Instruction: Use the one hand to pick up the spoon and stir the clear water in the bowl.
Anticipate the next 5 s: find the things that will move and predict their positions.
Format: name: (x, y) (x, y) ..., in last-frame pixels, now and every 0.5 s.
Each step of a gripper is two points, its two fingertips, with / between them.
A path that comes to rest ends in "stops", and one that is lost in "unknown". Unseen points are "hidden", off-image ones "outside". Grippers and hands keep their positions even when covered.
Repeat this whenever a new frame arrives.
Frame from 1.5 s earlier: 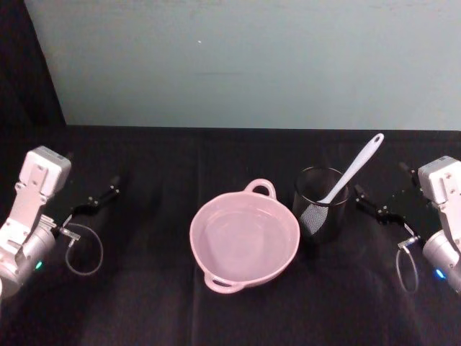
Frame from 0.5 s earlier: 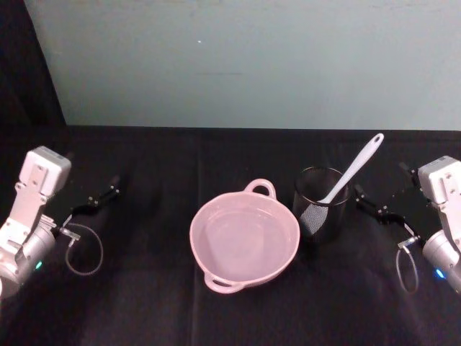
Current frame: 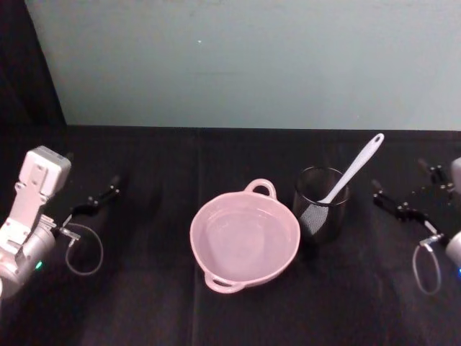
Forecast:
white spatula spoon: (340, 186) (340, 186) (340, 186) (340, 186) (340, 186) (339, 185) (337, 185) (340, 180) (351, 140) (324, 107) (291, 137)
robot's right gripper: (377, 186)/(420, 166) (384, 173)/(419, 168) (365, 157)/(386, 166) (351, 149)/(372, 158) (350, 148)/(371, 157) (354, 150)/(366, 155) (361, 153)/(364, 154) (363, 146)/(366, 147) (366, 102)/(371, 99) (332, 67)/(336, 64) (266, 99)/(270, 94)

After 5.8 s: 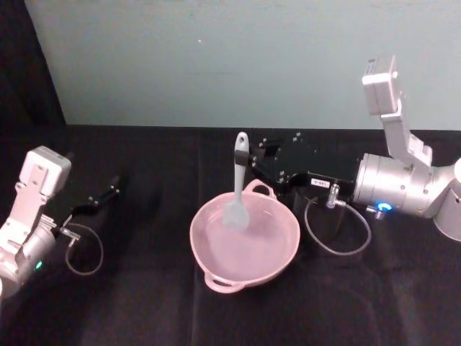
white spatula spoon: (238, 185) (238, 192) (240, 193) (247, 195) (233, 206) (225, 198) (247, 183) (259, 190) (248, 206) (221, 199) (247, 183)
robot's right gripper: (238, 158)/(241, 152) (238, 167)/(241, 162) (238, 167)/(241, 162) (246, 172)/(249, 166) (239, 189)/(241, 182) (215, 181)/(218, 175) (242, 157)/(245, 151) (273, 163)/(277, 157) (248, 192)/(251, 186) (219, 180)/(222, 174) (245, 155)/(248, 149)

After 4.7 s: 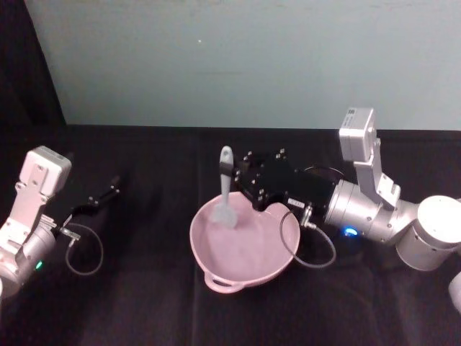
white spatula spoon: (225, 190) (262, 178) (259, 200) (233, 204) (218, 206) (222, 206) (225, 207) (226, 200) (229, 185) (258, 184) (251, 202)
robot's right gripper: (224, 168)/(227, 162) (261, 154)/(265, 149) (260, 180)/(263, 174) (218, 201)/(221, 194) (221, 173)/(224, 167) (255, 159)/(259, 154) (251, 176)/(254, 170) (216, 177)/(219, 171) (223, 156)/(226, 151) (265, 153)/(268, 149) (247, 182)/(250, 177)

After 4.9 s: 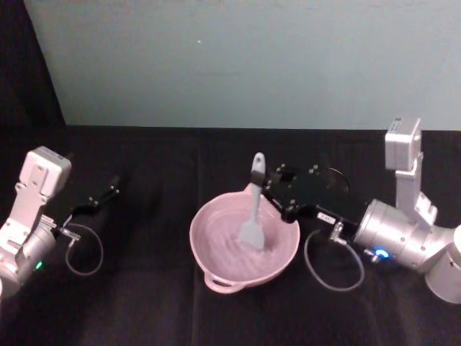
white spatula spoon: (254, 204) (236, 194) (244, 180) (265, 182) (242, 204) (244, 192) (245, 180) (259, 180) (238, 196) (225, 194) (236, 183)
robot's right gripper: (255, 177)/(259, 171) (219, 177)/(222, 172) (241, 150)/(245, 146) (267, 153)/(272, 149) (243, 179)/(247, 174) (206, 179)/(210, 173) (220, 150)/(224, 145) (252, 153)/(256, 148) (237, 171)/(241, 166) (209, 172)/(213, 167) (227, 149)/(231, 144)

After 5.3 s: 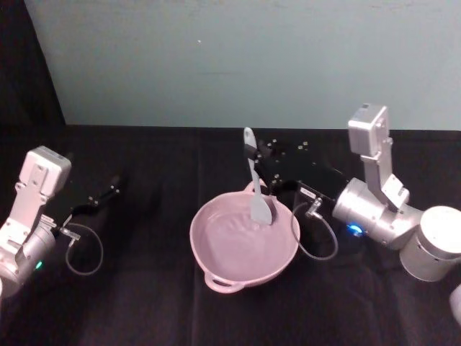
white spatula spoon: (256, 180) (254, 192) (231, 197) (236, 188) (264, 169) (296, 147) (329, 125) (336, 135) (337, 152) (338, 167) (335, 176)
robot's right gripper: (248, 151)/(253, 147) (248, 165)/(252, 160) (221, 172)/(225, 166) (229, 161)/(233, 156) (253, 130)/(258, 125) (296, 91)/(301, 87) (343, 79)/(348, 76) (361, 89)/(366, 87) (361, 109)/(366, 107) (354, 131)/(359, 130) (351, 141)/(356, 141)

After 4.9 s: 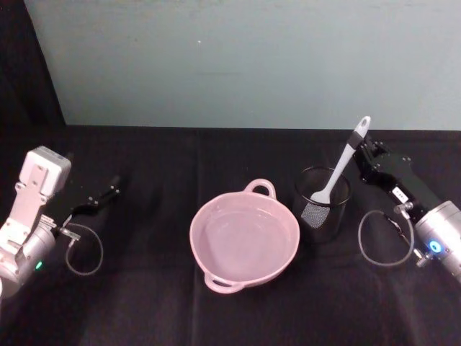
white spatula spoon: (335, 175) (333, 180) (333, 182) (333, 184) (336, 183) (339, 183) stops
robot's right gripper: (352, 140)/(357, 139) (349, 145)/(354, 144) (347, 149)/(351, 148) (344, 148)/(353, 147) (336, 148)/(359, 144) (331, 150)/(363, 144) (336, 156)/(373, 145) (339, 165)/(379, 145) (349, 173)/(391, 153) (354, 178)/(397, 157) (401, 173)/(453, 156)

